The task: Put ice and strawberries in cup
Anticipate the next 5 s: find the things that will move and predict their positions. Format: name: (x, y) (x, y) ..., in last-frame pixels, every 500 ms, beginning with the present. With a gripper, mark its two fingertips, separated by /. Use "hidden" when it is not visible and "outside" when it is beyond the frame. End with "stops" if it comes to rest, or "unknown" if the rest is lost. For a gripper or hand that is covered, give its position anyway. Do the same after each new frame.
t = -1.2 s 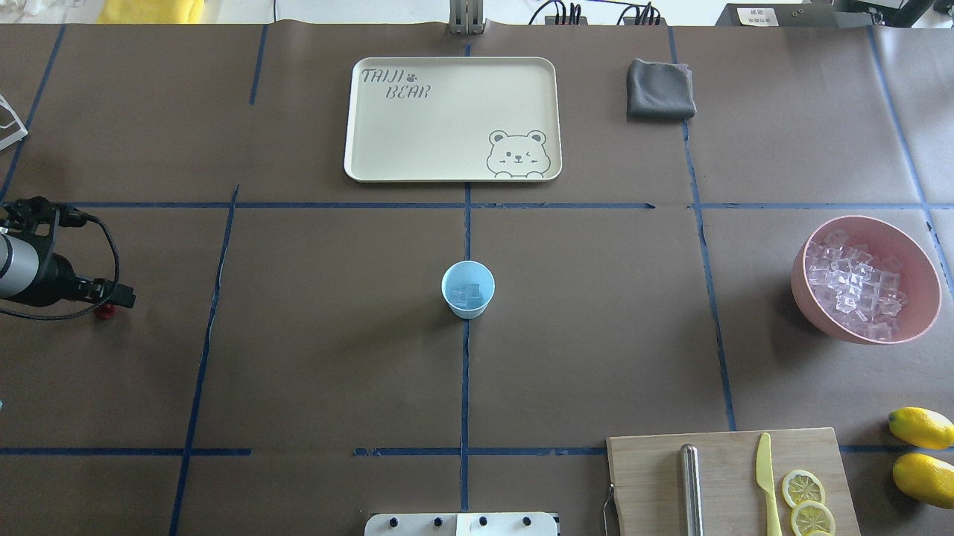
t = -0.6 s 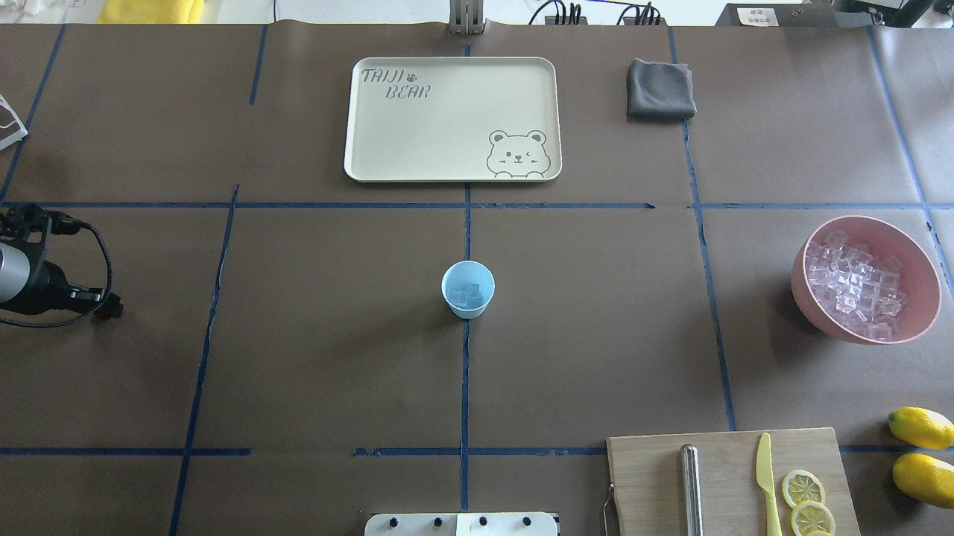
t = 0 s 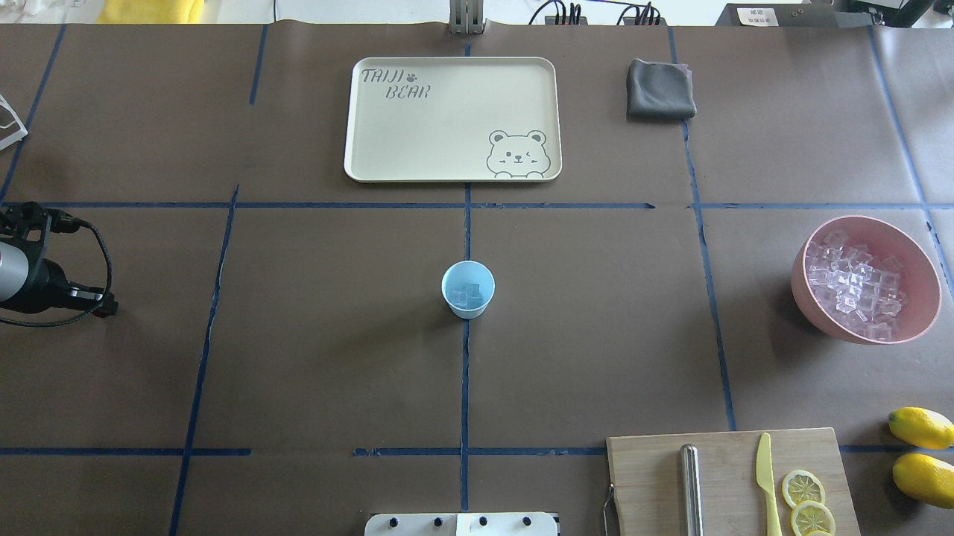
red strawberry: hidden hidden hidden hidden (386, 290) hidden hidden (464, 278) stops
robot's left gripper: (97, 306)/(114, 309) (91, 287)/(109, 290) (131, 250)/(154, 252) (259, 275)/(281, 281) (341, 293)/(363, 299) (409, 272)/(431, 274) (443, 261)/(464, 262) (442, 258)/(477, 260) (423, 254)/(485, 261) (304, 217)/(363, 236) (133, 160)/(189, 185)

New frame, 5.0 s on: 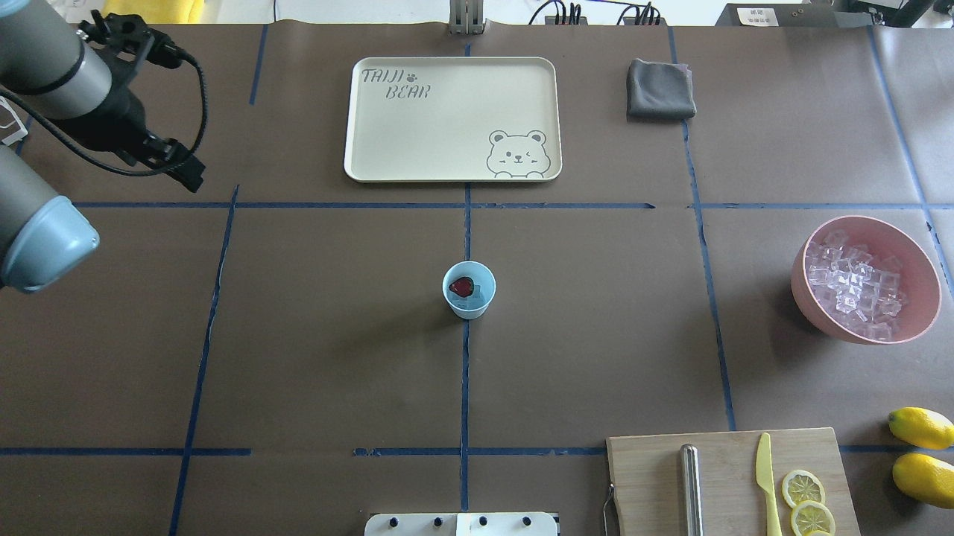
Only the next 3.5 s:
robot's left gripper: (146, 163)/(203, 188) outside/(47, 188) outside outside outside stops

